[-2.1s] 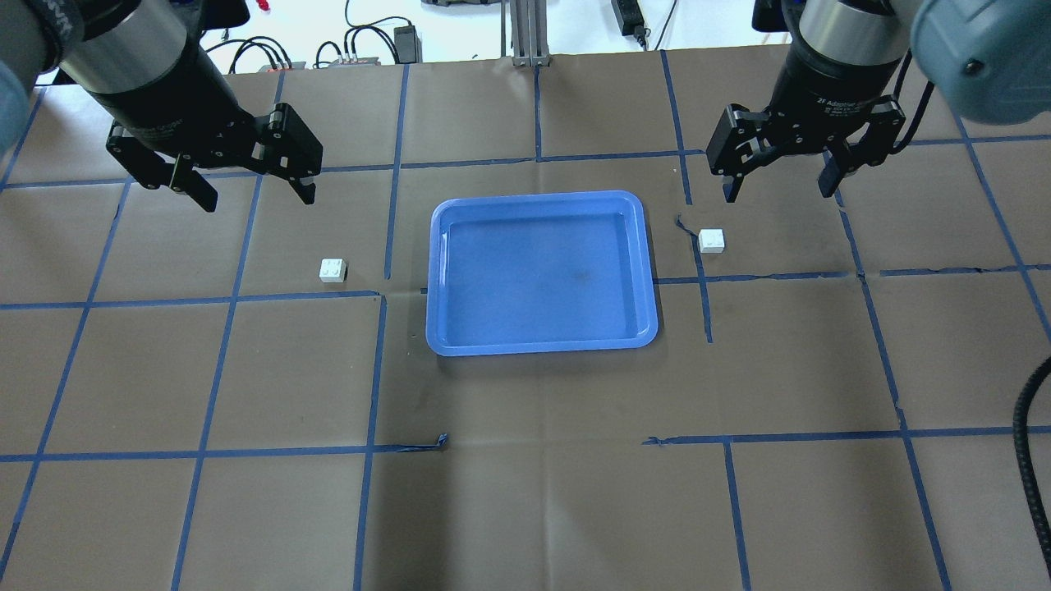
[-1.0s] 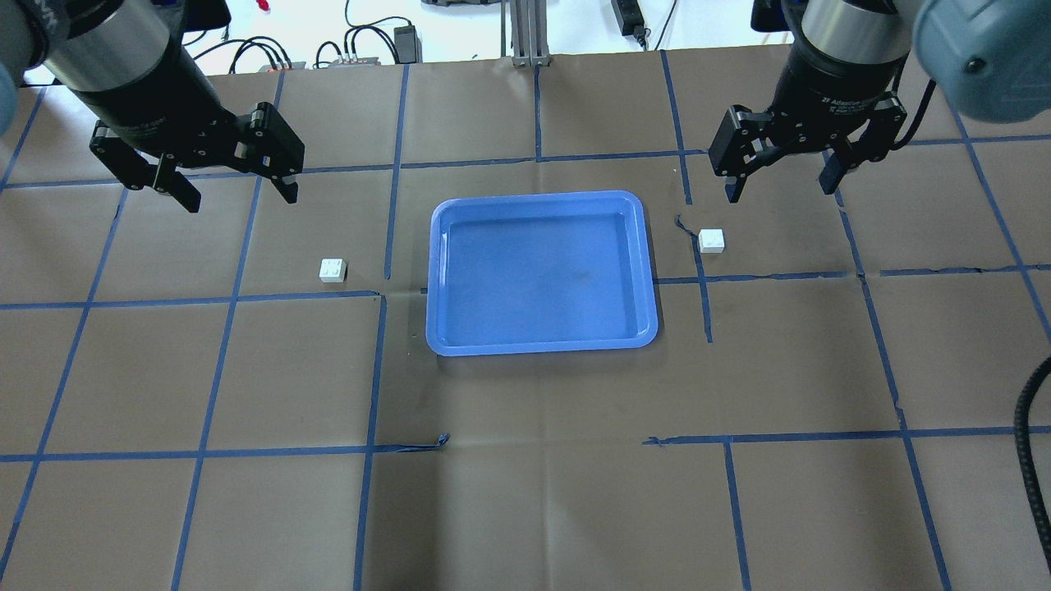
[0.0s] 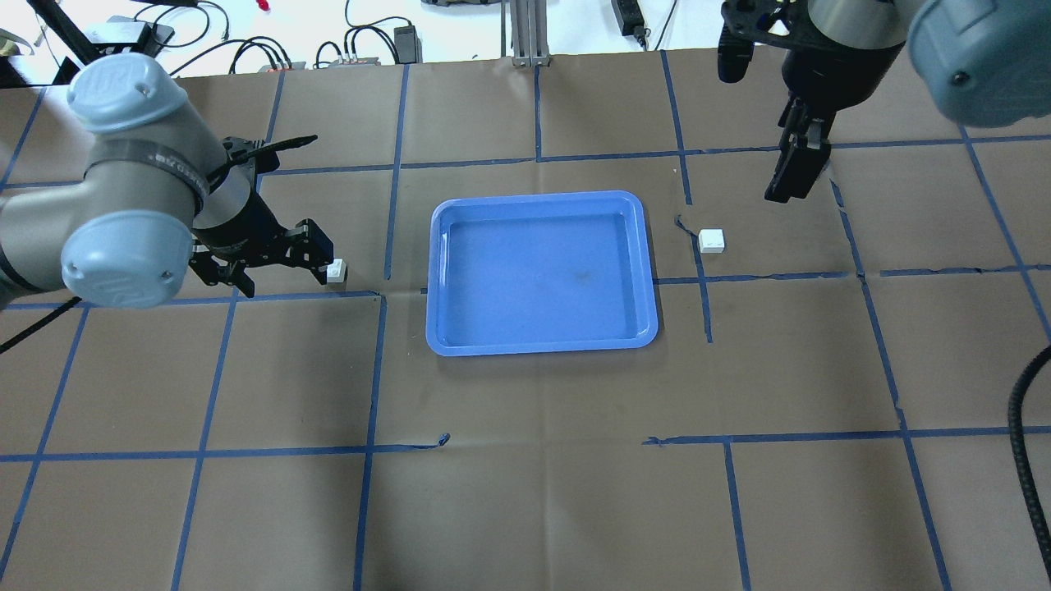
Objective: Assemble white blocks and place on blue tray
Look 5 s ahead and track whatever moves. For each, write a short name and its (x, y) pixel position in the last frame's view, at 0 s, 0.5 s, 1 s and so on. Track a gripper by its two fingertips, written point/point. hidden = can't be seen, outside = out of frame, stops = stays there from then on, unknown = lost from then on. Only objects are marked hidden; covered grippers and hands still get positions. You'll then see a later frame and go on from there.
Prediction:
small white block: (332, 271) (332, 271) (332, 271) (331, 271) (329, 271) (326, 264) hidden hidden hidden (525, 282) (527, 282)
robot's left gripper: (258, 290)/(324, 278) (275, 294)/(335, 285) (286, 273)/(342, 269) (299, 266)/(350, 266) (315, 276)/(347, 276) (320, 271)/(340, 270) (356, 254)/(376, 260) (440, 243)/(452, 259) (495, 258)/(497, 279) (516, 275)/(515, 295) (525, 273)/(525, 293)
robot's right gripper: (775, 196)/(787, 129) (809, 154)/(786, 88) (787, 122)/(766, 65) (778, 146)/(763, 94) (746, 208)/(735, 157) (732, 238)/(721, 188) (728, 251)/(717, 203) (725, 263)/(715, 216) (718, 259)/(711, 227) (716, 252)/(712, 231) (722, 234)/(719, 216)

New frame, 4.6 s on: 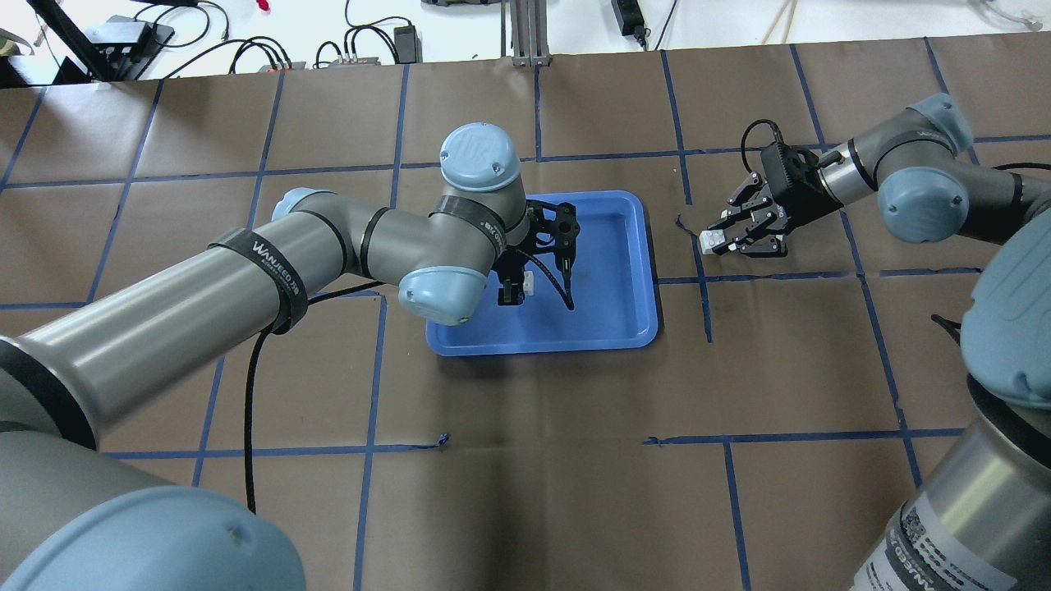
small white block: (711, 241) (716, 229) (721, 216) (707, 212) (640, 229) (582, 244) (566, 265) (558, 276) (554, 280) stops
robot's left gripper: (519, 275)/(519, 295) (526, 274)/(527, 294) (523, 260)/(526, 305) (504, 230)/(508, 285) (449, 208)/(456, 273) (416, 215)/(434, 283) (367, 211)/(413, 269) (290, 180)/(359, 219) (241, 182)/(328, 192) (238, 195)/(328, 191) (248, 200)/(336, 196)
robot's right gripper: (716, 249)/(712, 231) (725, 226)/(722, 207) (729, 212)/(728, 193) (715, 222)/(714, 203) (636, 239)/(637, 220) (580, 255)/(582, 236) (567, 275)/(567, 255) (557, 286)/(557, 266) stops

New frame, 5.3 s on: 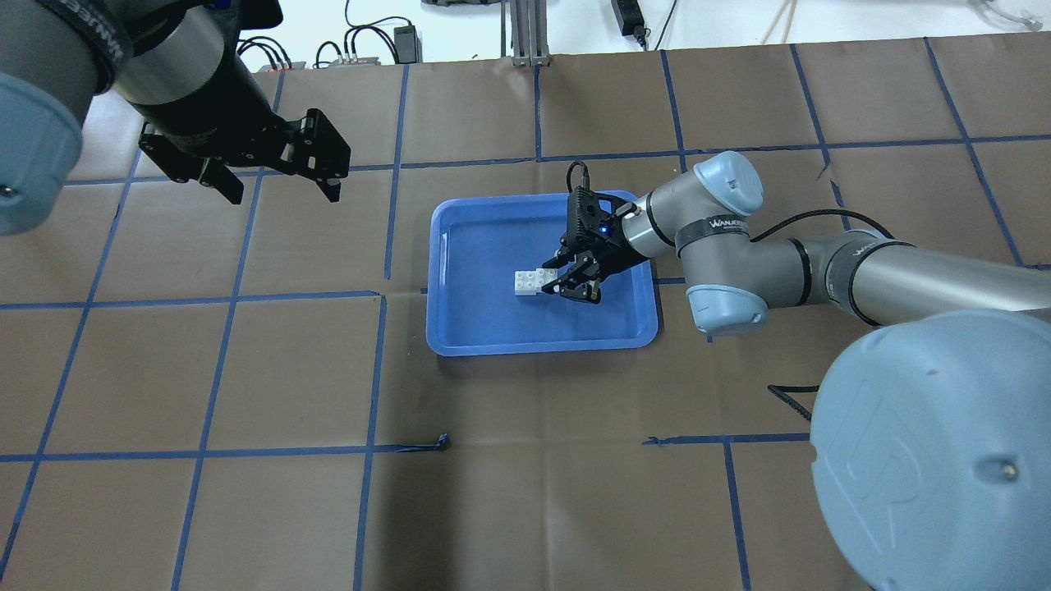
robot's right gripper: (548, 289)/(548, 269) (546, 288)/(546, 269) (546, 289)/(547, 270) (546, 291)/(547, 272) (545, 291)/(546, 272) (546, 297)/(547, 266) (556, 294)/(560, 245) (595, 277)/(607, 230) (660, 238)/(698, 204) (719, 210)/(790, 198) (756, 189)/(845, 184)

